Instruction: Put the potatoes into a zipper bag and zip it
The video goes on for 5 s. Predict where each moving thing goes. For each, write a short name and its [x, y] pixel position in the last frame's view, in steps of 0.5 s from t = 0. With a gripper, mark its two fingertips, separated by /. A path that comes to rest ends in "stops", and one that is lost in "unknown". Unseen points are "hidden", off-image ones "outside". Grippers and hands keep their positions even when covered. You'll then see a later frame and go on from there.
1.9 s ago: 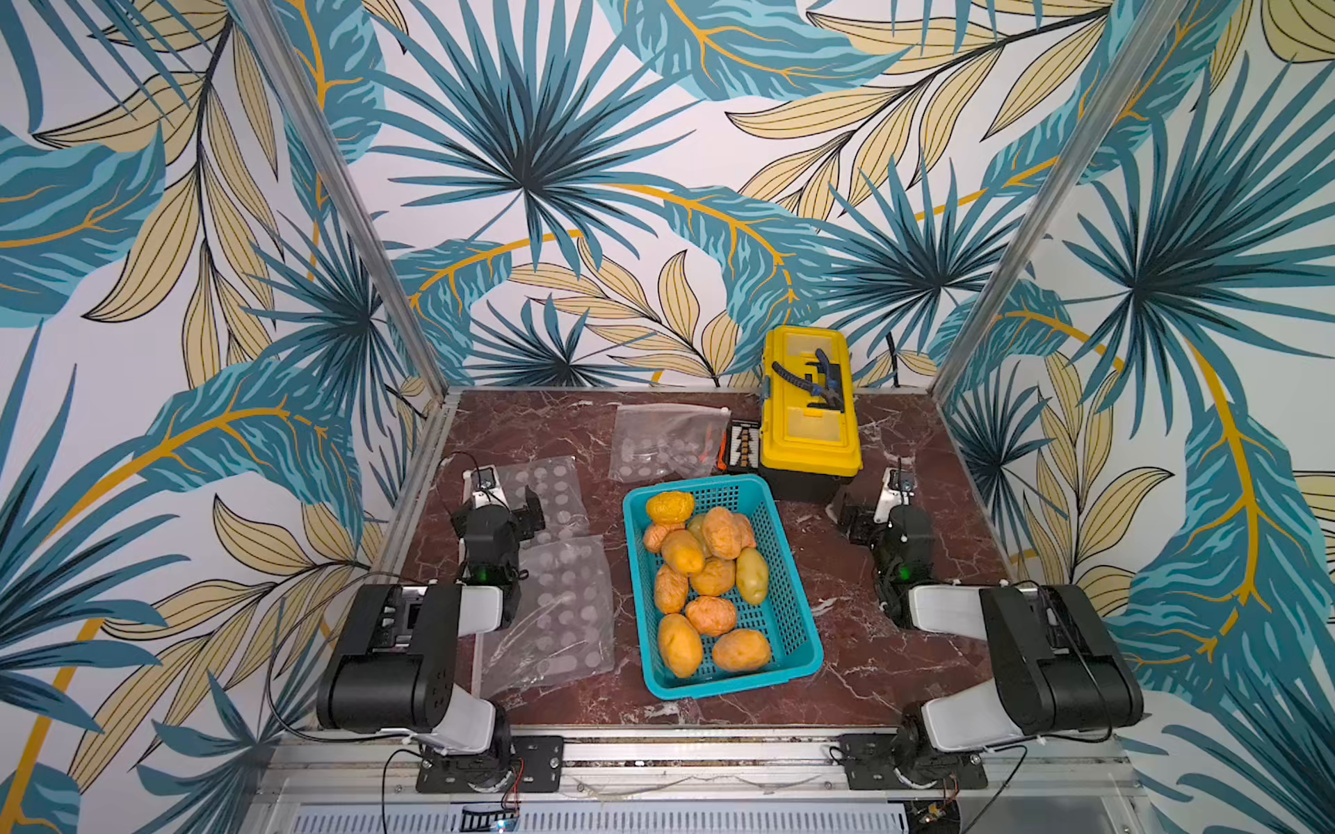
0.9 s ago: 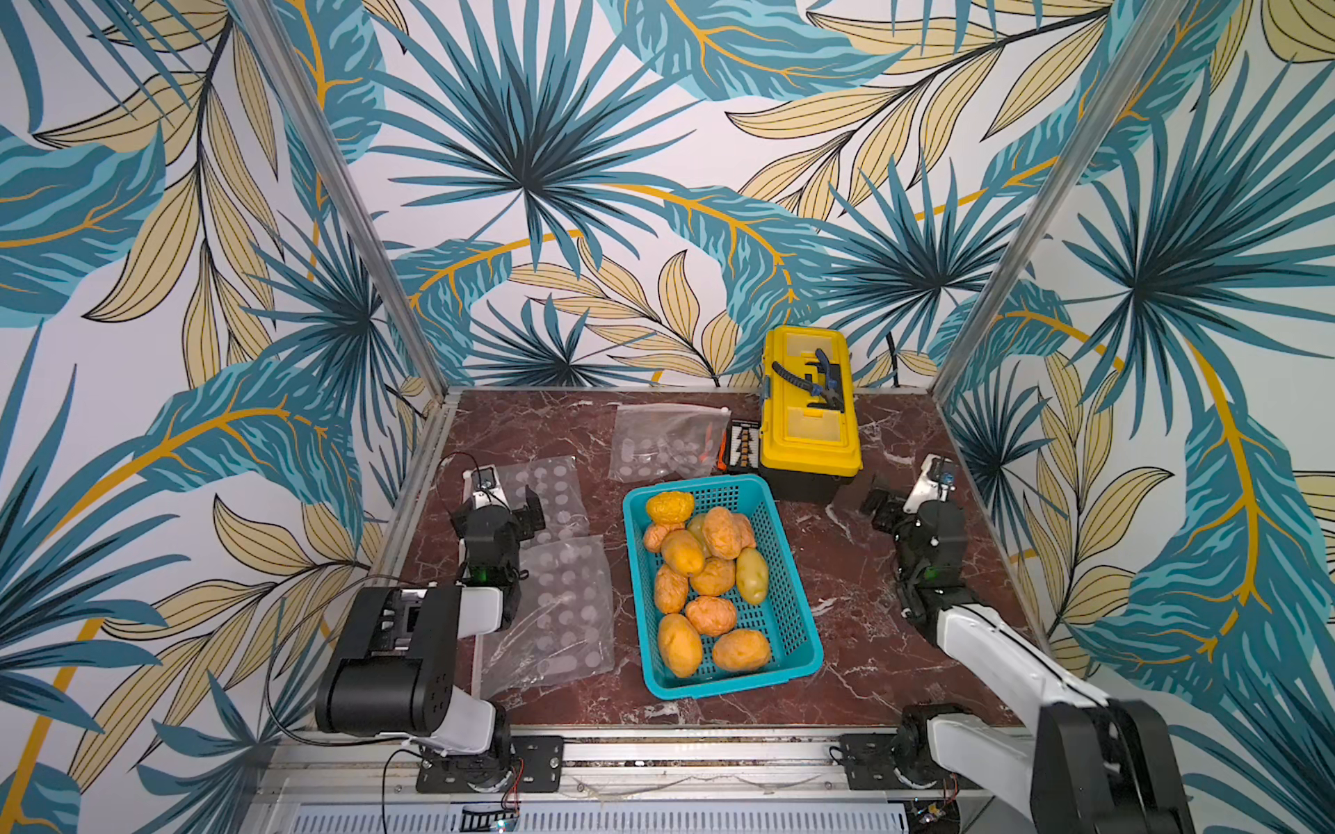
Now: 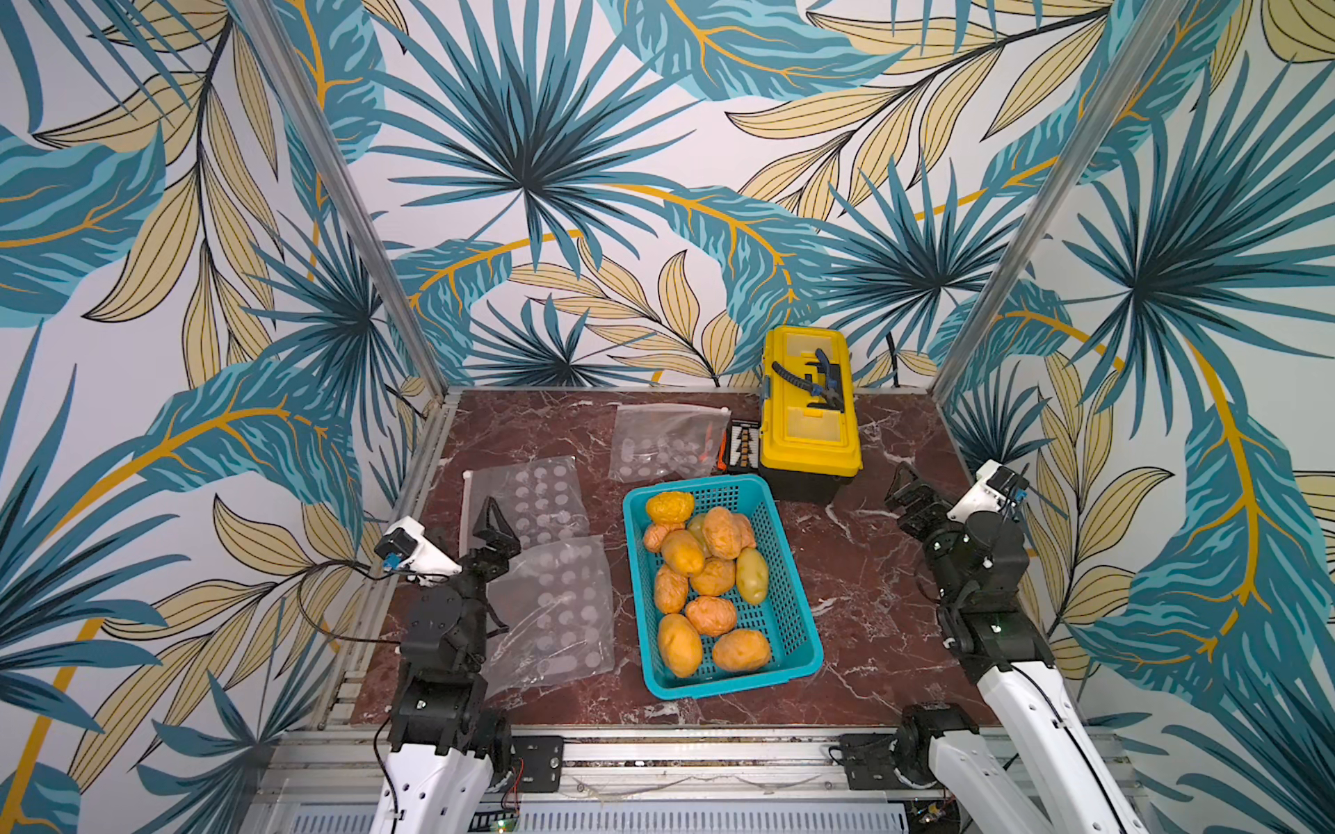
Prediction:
clear dotted zipper bag: [544, 615] [544, 615] [544, 615] [544, 615] [546, 615] [548, 607] [593, 571] [649, 530] [654, 523] [655, 534] [657, 544]
robot's left gripper: [443, 528]/[491, 500] [500, 543]/[542, 510] [544, 554]/[590, 527] [568, 577]/[618, 559] [578, 576]/[617, 564] [582, 548]/[582, 548] [592, 493]/[592, 493] [667, 535]/[667, 536] [677, 550]/[677, 550] [681, 584]/[681, 584] [683, 594]/[683, 595]
robot's right gripper: [898, 470]/[943, 495] [862, 464]/[905, 487] [854, 470]/[897, 493] [846, 475]/[888, 496] [845, 475]/[886, 496] [846, 476]/[887, 498] [862, 456]/[903, 482] [843, 456]/[879, 479] [788, 467]/[820, 482] [706, 460]/[740, 469] [677, 485]/[710, 491]

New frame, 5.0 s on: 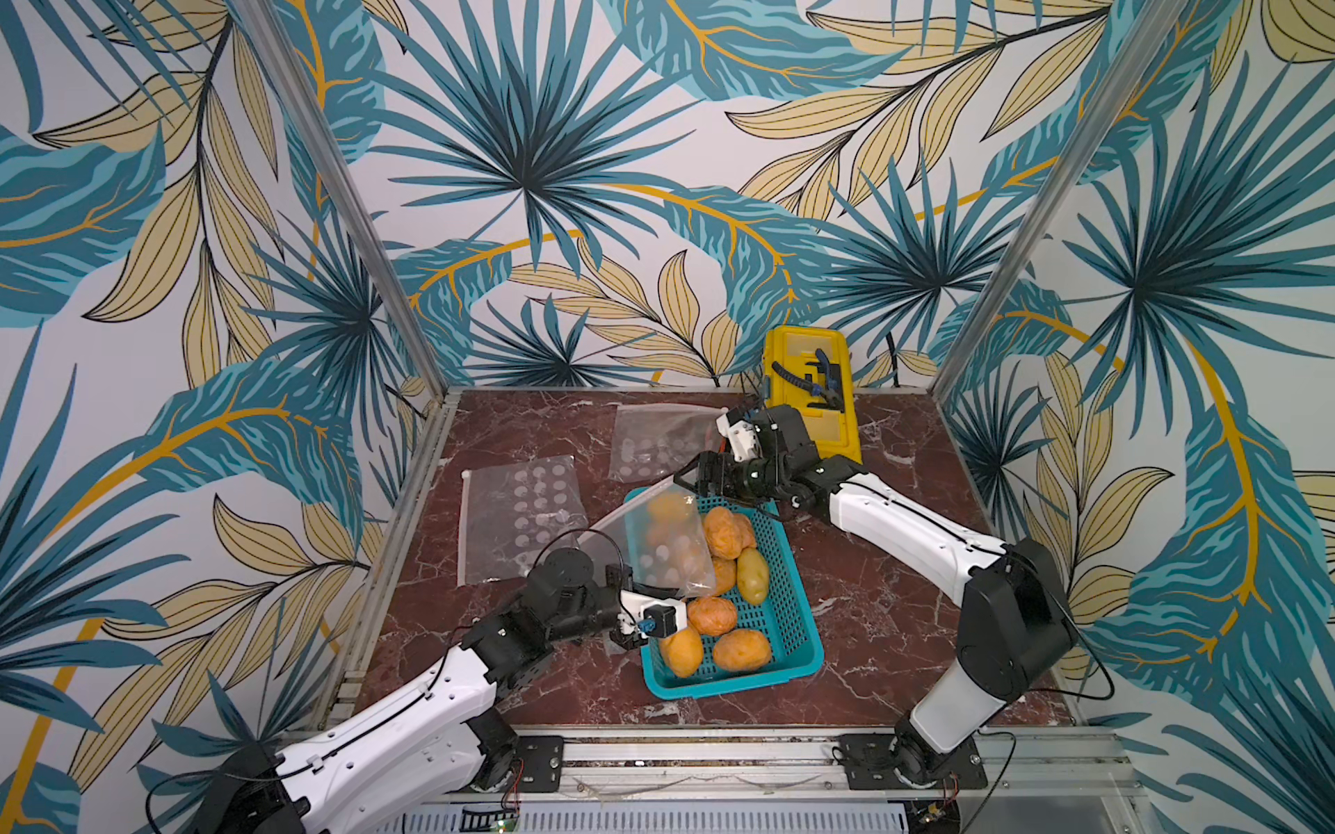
clear dotted zipper bag: [657, 544] [659, 544] [665, 503] [718, 456] [741, 463] [741, 452] [736, 465] stops
robot's left gripper: [683, 594]/[683, 595] [684, 593]/[684, 594] [664, 539]/[684, 602] [598, 491]/[649, 524] [604, 468]/[642, 462] [624, 442]/[647, 409] [658, 428]/[682, 390] [681, 423]/[706, 386] [688, 418]/[711, 385] [689, 430]/[706, 405] [699, 427]/[703, 422]
robot's right gripper: [677, 485]/[710, 491] [681, 496]/[688, 497] [688, 454]/[688, 454] [761, 406]/[762, 406] [773, 427]/[774, 427] [773, 429]/[773, 429] [768, 441]/[768, 440] [763, 448]/[764, 448] stops

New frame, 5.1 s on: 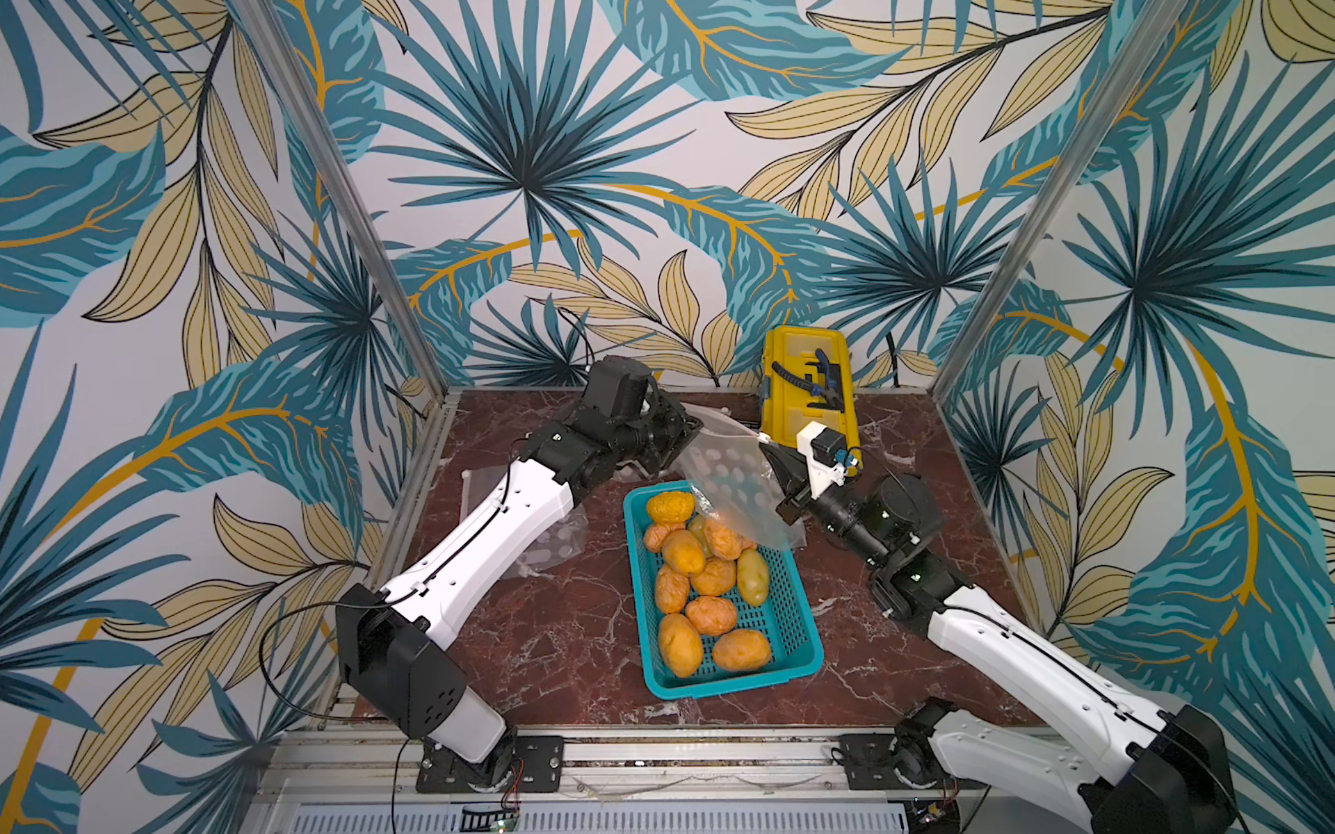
clear dotted zipper bag: [736, 475] [726, 469] [555, 413] [579, 521] [613, 532] [613, 525] [613, 523] [618, 533] [612, 550] [590, 559] [559, 565]
robot's left gripper: [700, 427]/[702, 423] [691, 418]/[691, 417] [574, 402]/[575, 402] [629, 492]/[629, 492] [649, 522]/[650, 522] [648, 510]/[649, 510] [648, 507]/[649, 507] [606, 501]/[606, 501] [588, 528]/[589, 528] [564, 537]/[565, 536] [520, 552]/[521, 551]
robot's right gripper: [757, 453]/[758, 453] [745, 474]/[770, 449] [761, 487]/[800, 448] [752, 466]/[790, 448] [706, 473]/[734, 471] [664, 493]/[689, 491] [659, 500]/[663, 499] [675, 512]/[675, 512] [670, 548]/[670, 547] [666, 545]/[666, 545] [616, 548]/[616, 547]

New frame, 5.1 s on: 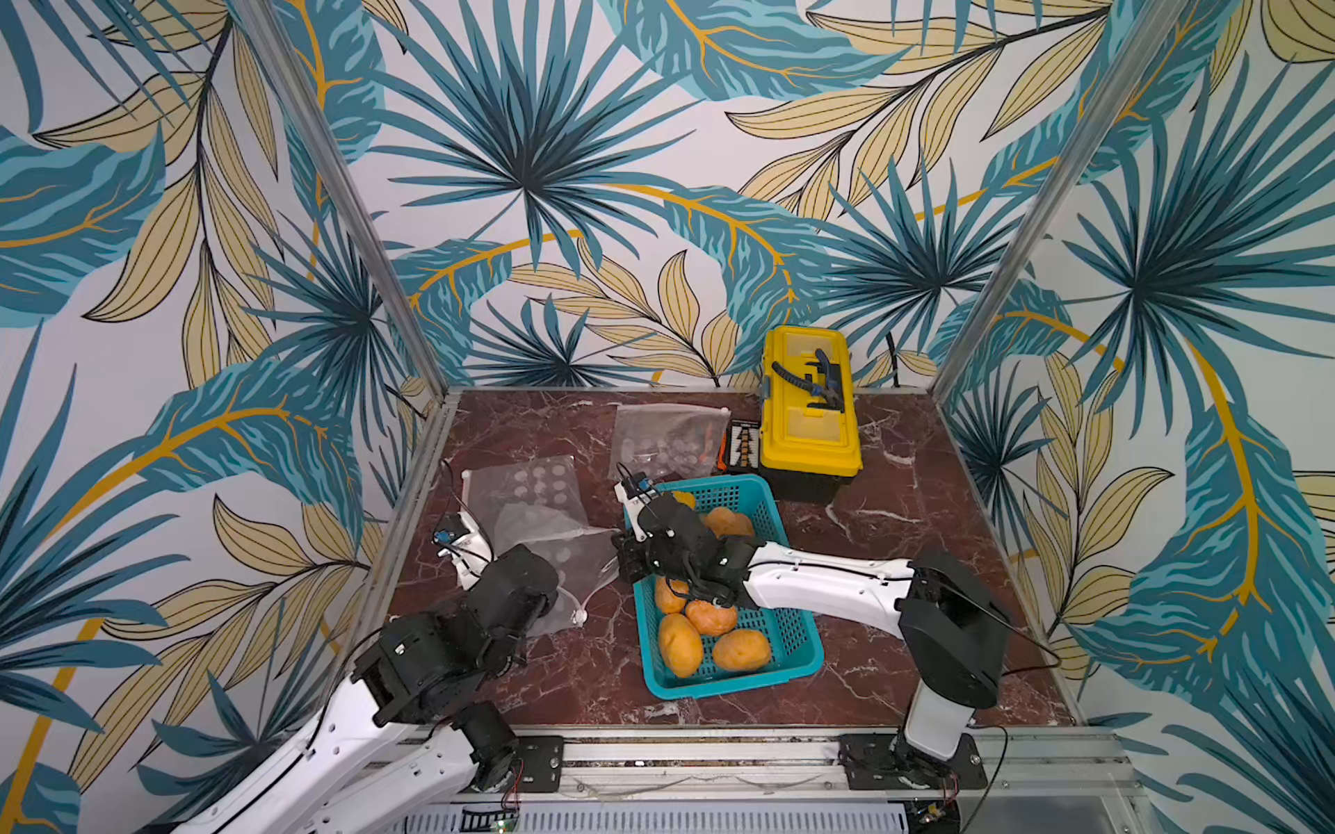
clear dotted zipper bag: [551, 567] [557, 571] [556, 576] [567, 573] [580, 570] [588, 565] stops
golden potato: hidden hidden hidden [682, 550] [683, 550] [688, 545] [694, 533] [643, 535] [624, 544] hidden hidden
robot's left gripper: [521, 552]/[521, 552] [520, 557]/[521, 556] [537, 561]/[537, 560] [560, 553]/[560, 553] [575, 549]/[576, 549] [586, 542]/[586, 542] stops
robot's right gripper: [618, 544]/[618, 544] [626, 563]/[650, 550] [650, 553]/[691, 534] [663, 573]/[711, 553] [667, 565]/[710, 550] [684, 561]/[714, 552] [688, 553]/[716, 542] [623, 556]/[650, 542] [619, 554]/[662, 533] [704, 543]/[755, 530] [711, 545]/[759, 539]

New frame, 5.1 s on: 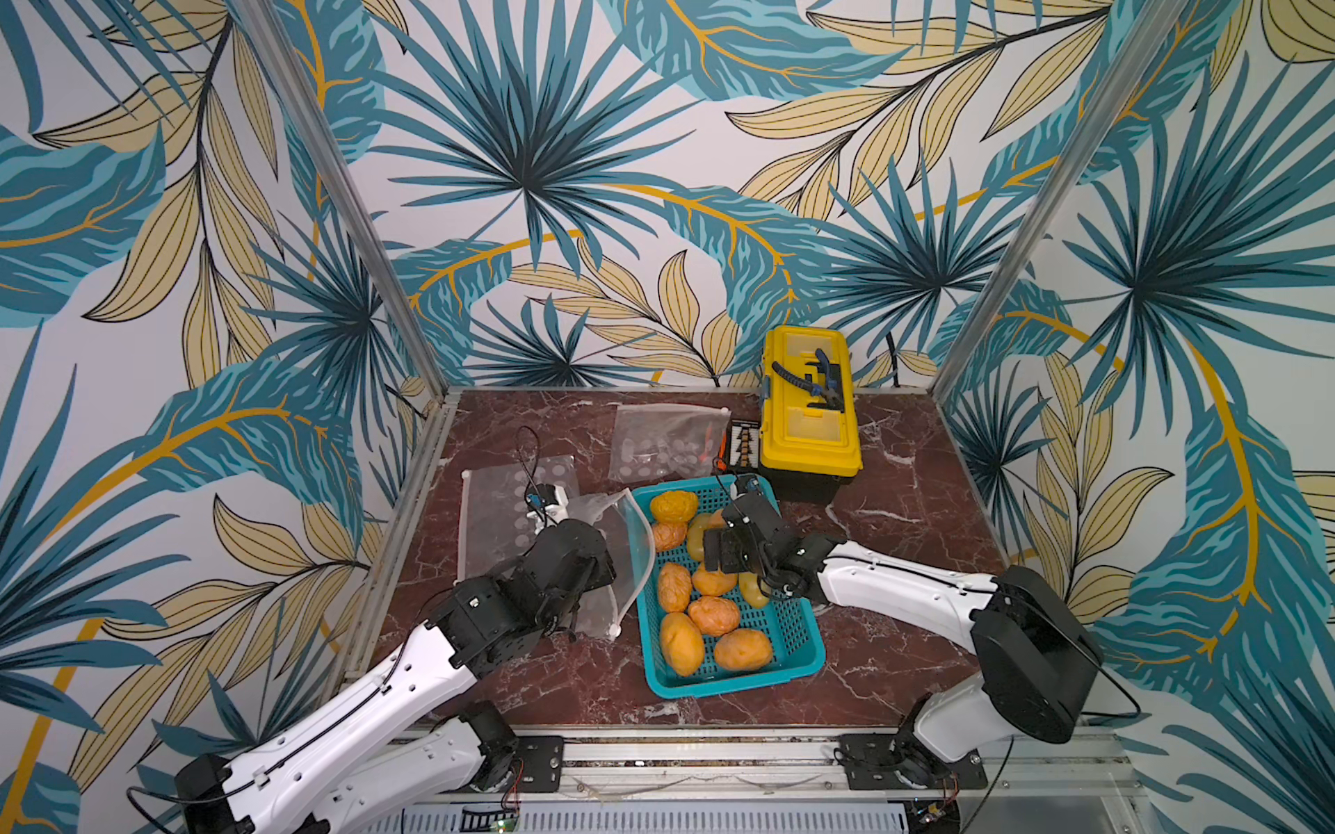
orange-tan potato: [726, 534] [726, 531] [736, 531] [737, 534] [694, 535] [645, 534] hidden hidden [576, 609] stops
robot's left gripper: [595, 541]/[596, 541] [595, 541]/[596, 541] [602, 545]/[602, 545] [613, 544]/[614, 544] [622, 543]/[623, 543] [624, 544]/[624, 544] [623, 543]/[624, 543] [621, 541]/[622, 541] stops
robot's right gripper: [708, 545]/[756, 538] [705, 540]/[736, 534] [726, 534]/[755, 530] [733, 548]/[760, 543] [664, 549]/[687, 538] [629, 549]/[652, 540] [634, 544]/[672, 529] [736, 526]/[787, 527] [706, 522]/[755, 515] [699, 522]/[735, 521] [698, 535]/[731, 535]

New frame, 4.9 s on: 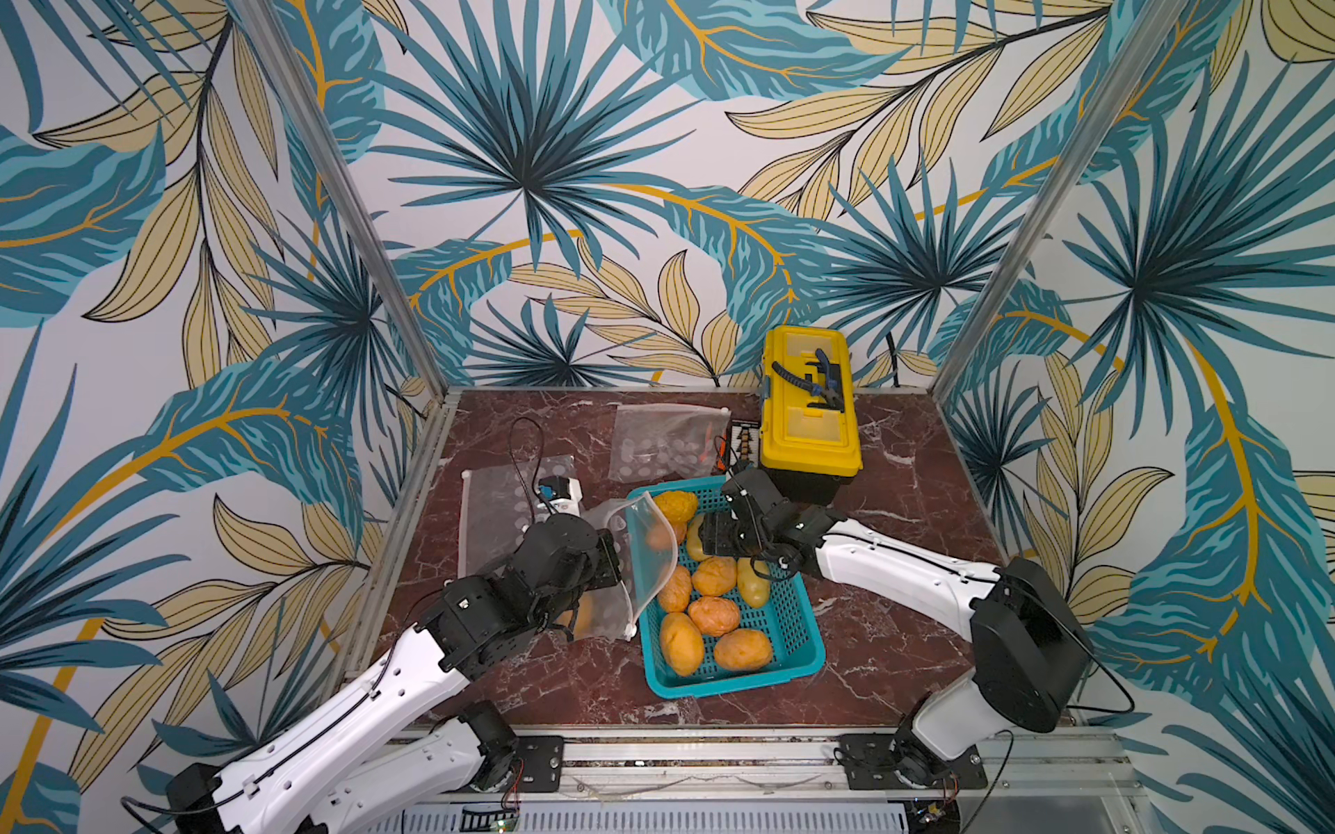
greenish-yellow potato: [705, 536] [705, 536] [703, 532] [707, 524] [716, 514] [715, 508] [676, 516] [667, 522] [649, 540] [622, 582] [605, 607]
bright yellow potato: [674, 507] [674, 507] [669, 504] [671, 503] [677, 504] [682, 505] hidden hidden hidden hidden [693, 544]
robot's right gripper: [702, 535]/[736, 535] [691, 543]/[725, 542] [683, 544]/[718, 543] [680, 543]/[713, 542] [684, 536]/[717, 536] [703, 529]/[738, 524] [654, 546]/[689, 532] [648, 554]/[682, 540] [637, 559]/[677, 541] [656, 554]/[701, 536] [730, 559]/[773, 552]

